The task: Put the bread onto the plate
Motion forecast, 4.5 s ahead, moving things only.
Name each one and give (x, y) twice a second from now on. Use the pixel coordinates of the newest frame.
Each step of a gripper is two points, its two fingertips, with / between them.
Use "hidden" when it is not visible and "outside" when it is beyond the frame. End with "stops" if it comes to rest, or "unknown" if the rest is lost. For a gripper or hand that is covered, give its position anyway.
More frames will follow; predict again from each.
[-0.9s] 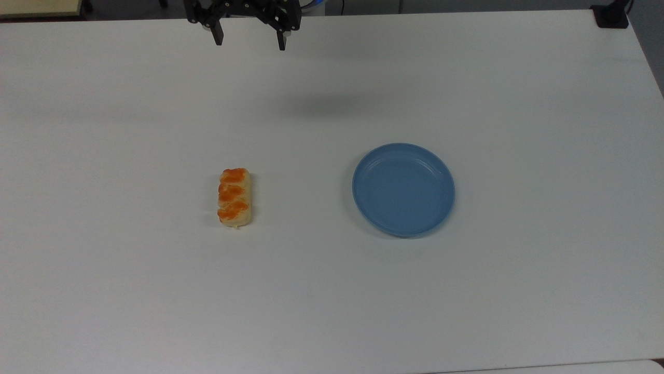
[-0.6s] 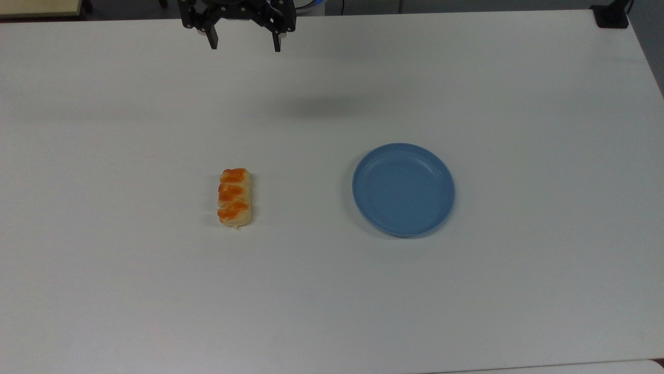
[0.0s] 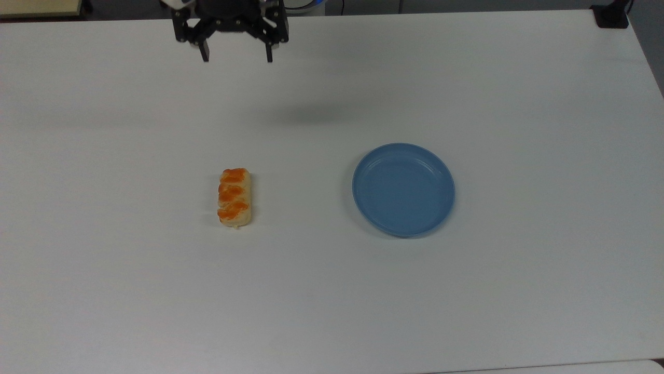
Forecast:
toasted bread: (234, 197) (234, 197) (234, 197) (234, 197) (269, 202) (371, 185) (402, 184) stops
gripper: (209, 61)/(267, 61) (204, 145)/(255, 145) (207, 183)/(254, 186) (221, 196)/(255, 199) (261, 200)/(277, 202) (365, 181)/(382, 182) (396, 181)/(417, 181) (379, 167)/(425, 169) (279, 118)/(334, 122) (221, 42)/(280, 48)

